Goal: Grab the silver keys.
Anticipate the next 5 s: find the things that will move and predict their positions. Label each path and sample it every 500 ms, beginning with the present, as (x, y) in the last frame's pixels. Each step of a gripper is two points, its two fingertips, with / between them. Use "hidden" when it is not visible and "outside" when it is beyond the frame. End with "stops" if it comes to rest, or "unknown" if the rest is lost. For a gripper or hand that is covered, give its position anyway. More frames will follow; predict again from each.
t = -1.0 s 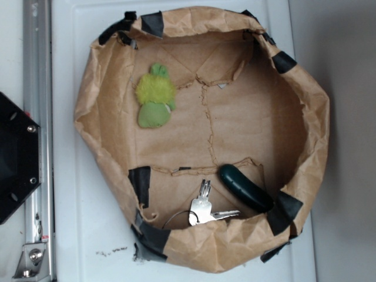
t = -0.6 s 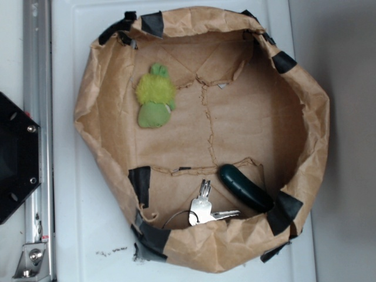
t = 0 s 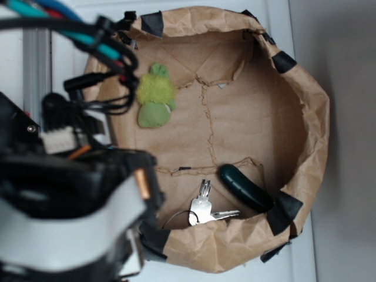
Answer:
silver keys on a ring: (204, 210) (204, 210) (204, 210) (204, 210) (204, 210) (204, 210) (204, 210) (205, 210) (206, 212) (191, 178) hidden
robot's right gripper: (106, 142)/(126, 226) (152, 128)/(186, 195) (172, 124)/(215, 175) (162, 117)/(200, 157) (157, 160)/(192, 196) (164, 195)/(197, 234) (158, 209)/(188, 249) (164, 219)/(179, 239) (166, 224)/(174, 235) (178, 173)/(185, 188) (191, 119)/(201, 135)

